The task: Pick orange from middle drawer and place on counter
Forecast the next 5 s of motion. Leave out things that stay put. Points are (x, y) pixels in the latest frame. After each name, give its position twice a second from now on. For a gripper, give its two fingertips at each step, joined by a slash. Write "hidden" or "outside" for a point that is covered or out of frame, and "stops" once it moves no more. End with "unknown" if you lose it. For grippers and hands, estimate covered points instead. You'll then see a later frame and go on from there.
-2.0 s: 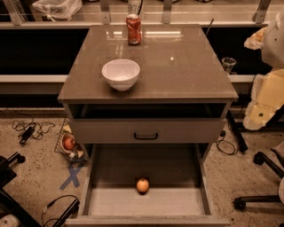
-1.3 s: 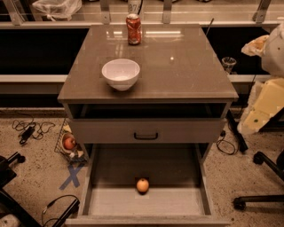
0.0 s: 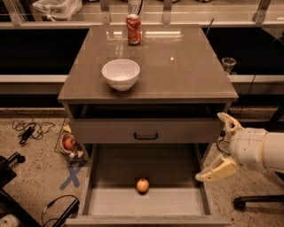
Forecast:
robot gripper: (218, 114)/(197, 178) (209, 120)/(189, 182) (200, 126)/(181, 186) (182, 141)/(164, 194) (170, 153)/(151, 199) (163, 157)/(146, 200) (156, 160)/(140, 202) (152, 163)/(138, 201) (148, 166)/(136, 201) (144, 171)/(135, 199) (138, 178)/(135, 193)

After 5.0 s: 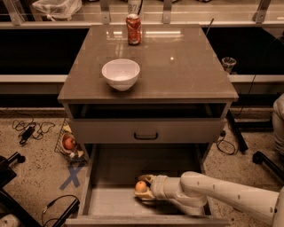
orange: (141, 187) (141, 188) (141, 185) (151, 174) (163, 159) (176, 142) (180, 135) (186, 107) (193, 75) (198, 48) (200, 34)
robot gripper: (138, 178)/(135, 193) (137, 179)/(135, 194) (138, 176)/(135, 192) (148, 163)/(143, 180) (159, 148)/(154, 164) (172, 130)/(166, 146) (176, 122)/(170, 139) (183, 95)/(175, 111) (190, 63)/(181, 77) (197, 36)/(186, 48) (201, 23)/(189, 33)

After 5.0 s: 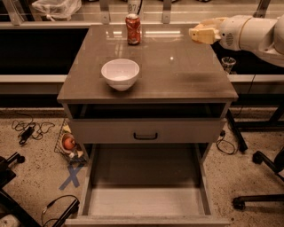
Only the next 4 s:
orange: (200, 34) (197, 35) (192, 37) (189, 44) (188, 49) (187, 52) (187, 55) stops
robot gripper: (201, 23)/(189, 33) (198, 24)/(187, 34) (193, 27)/(182, 36) (191, 34)/(181, 44) (190, 39)/(180, 48) (189, 43)/(179, 52) (189, 47)/(178, 55) stops

